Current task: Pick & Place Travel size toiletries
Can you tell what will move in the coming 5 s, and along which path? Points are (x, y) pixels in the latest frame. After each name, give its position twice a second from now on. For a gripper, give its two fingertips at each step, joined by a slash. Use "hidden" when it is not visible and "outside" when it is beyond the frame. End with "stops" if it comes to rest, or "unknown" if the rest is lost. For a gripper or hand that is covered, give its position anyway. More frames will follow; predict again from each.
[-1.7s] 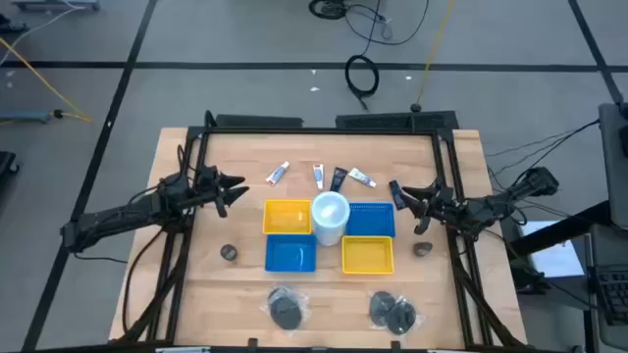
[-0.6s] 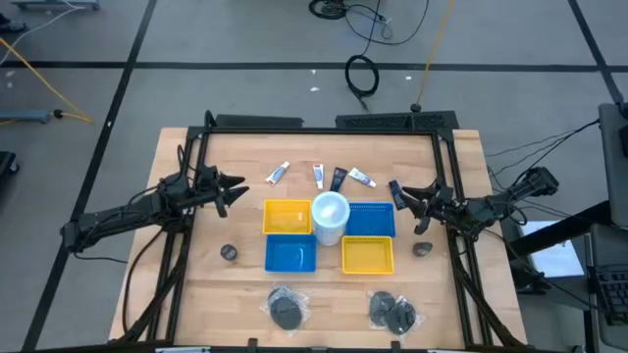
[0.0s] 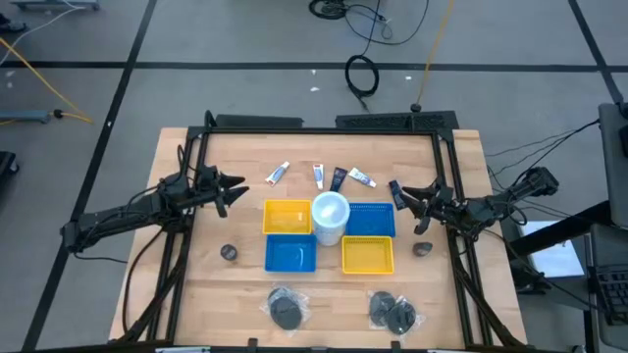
gray deodorant stick: (422, 249) (422, 249) (422, 249) (422, 249) (422, 249) (422, 249) (422, 249) (422, 249) (422, 249) (416, 247) (403, 241)
robot's right gripper: (398, 197)/(400, 192) (399, 195)/(402, 190) (398, 233)/(398, 228) (406, 241)/(407, 234) (415, 246)/(416, 237) (420, 248)/(422, 239) (419, 255)/(421, 246) (419, 255)/(420, 246) (419, 253)/(419, 247) (416, 252)/(417, 246) (404, 239)/(404, 233)

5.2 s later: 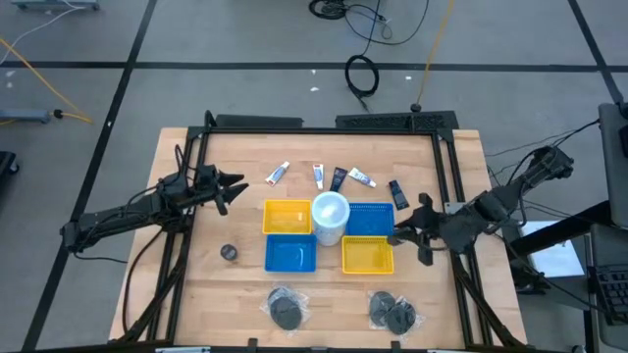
gray deodorant stick: (397, 238) (390, 231) (383, 223) (376, 216) (373, 218) stops
robot's left gripper: (246, 177)/(248, 185) (249, 187)/(250, 195) (248, 188)/(250, 197) (251, 192)/(253, 201) (251, 193)/(253, 202) (253, 217)/(250, 226) (246, 221)/(245, 230) (238, 235)/(242, 245) (235, 244)/(241, 254) (231, 246)/(237, 257) (230, 248)/(235, 259)
robot's right gripper: (394, 233)/(394, 227) (373, 217)/(375, 211) (368, 209)/(370, 204) (365, 210)/(369, 201) (362, 208)/(364, 202) (360, 210)/(362, 204) stops

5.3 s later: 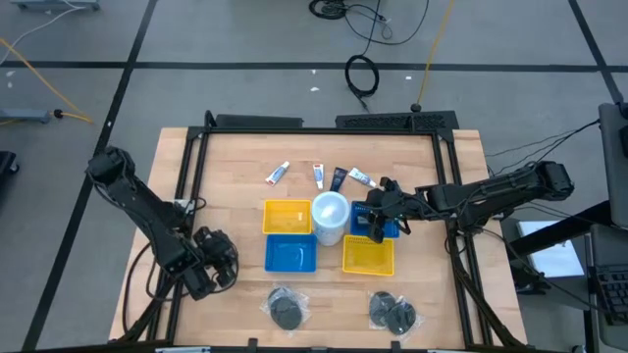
dark gray bottle: (229, 253) (229, 253) (234, 257) (258, 244) (291, 230) (314, 230) (315, 228) (314, 228) (315, 227) (327, 219) (355, 203)
robot's left gripper: (230, 247)/(236, 258) (232, 248)/(237, 256) (239, 252)/(242, 261) (265, 236)/(266, 248) (301, 222)/(302, 233) (322, 224)/(321, 234) (322, 222)/(321, 233) (321, 222)/(321, 233) (322, 216)/(322, 235) (313, 211)/(313, 239) (294, 196)/(300, 224)
robot's right gripper: (356, 212)/(358, 205) (356, 212)/(358, 205) (353, 223)/(354, 216) (351, 237)/(350, 230) (348, 241)/(346, 232) (344, 237)/(341, 221) (322, 240)/(319, 219) (309, 239)/(307, 220) (311, 238)/(309, 223) (321, 229)/(320, 214) (354, 212)/(358, 198)

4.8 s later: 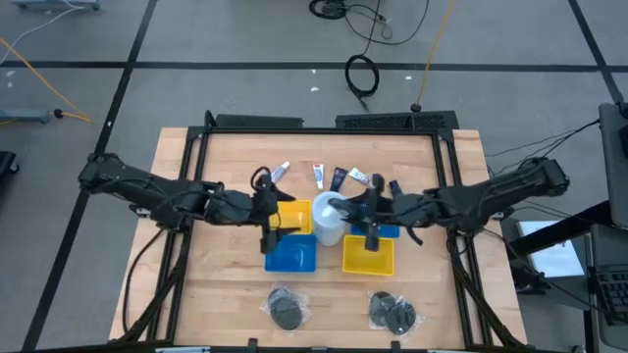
dark gray bottle: (344, 207) (371, 197) (374, 203) (376, 207) (373, 213) (370, 218) stops
robot's right gripper: (342, 217)/(344, 202) (368, 208)/(373, 196) (377, 216)/(382, 205) (376, 220)/(380, 210) (373, 223)/(378, 209) (366, 215)/(370, 205) (382, 197)/(386, 192) (392, 185)/(397, 181) (392, 185)/(398, 182) (389, 184)/(398, 179) (388, 184)/(396, 179)

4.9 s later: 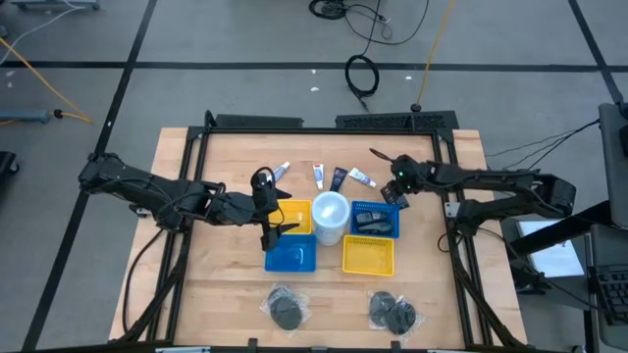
dark navy tube: (398, 195) (401, 196) (401, 196) (399, 193) (395, 191) (385, 212) (378, 228) (373, 242) (368, 255) stops
robot's left gripper: (294, 196)/(299, 223) (294, 196)/(300, 223) (294, 196)/(300, 223) (293, 196)/(299, 223) (293, 196)/(299, 223) (293, 197)/(299, 223) (293, 197)/(299, 223) (292, 197)/(298, 224) (292, 197)/(298, 224) (292, 196)/(298, 223) (287, 164)/(301, 186)
robot's right gripper: (388, 185)/(397, 179) (388, 185)/(396, 180) (391, 186)/(397, 182) (387, 183)/(392, 180) (383, 178)/(388, 174) (373, 214)/(376, 208) (360, 253)/(361, 246) (359, 257)/(360, 249) (359, 254)/(361, 244) (357, 243)/(359, 236) (370, 196)/(374, 190)

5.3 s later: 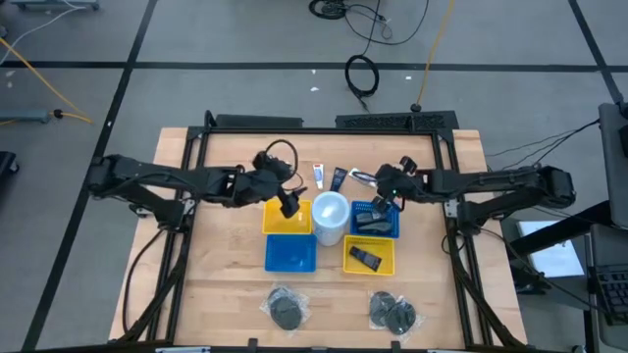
white toothpaste tube: (362, 177) (362, 177) (362, 177) (359, 176) (359, 176) (357, 172) (355, 164) (348, 167) (336, 173) (329, 176) (328, 178)
robot's left gripper: (293, 166)/(306, 187) (295, 172)/(307, 194) (295, 172)/(307, 194) (295, 172)/(307, 194) (295, 172)/(307, 194) (295, 172)/(307, 194) (296, 172)/(308, 193) (312, 158)/(323, 177) (317, 158)/(326, 174) (320, 167)/(323, 174) (320, 172)/(320, 172)
robot's right gripper: (376, 183)/(380, 177) (376, 180)/(380, 175) (372, 181)/(376, 176) (366, 186)/(370, 181) (368, 185)/(369, 183) (367, 183)/(368, 181) (363, 173)/(365, 171) (358, 175)/(359, 172) (347, 182)/(348, 179) (337, 184)/(338, 180) (338, 181)/(340, 178)

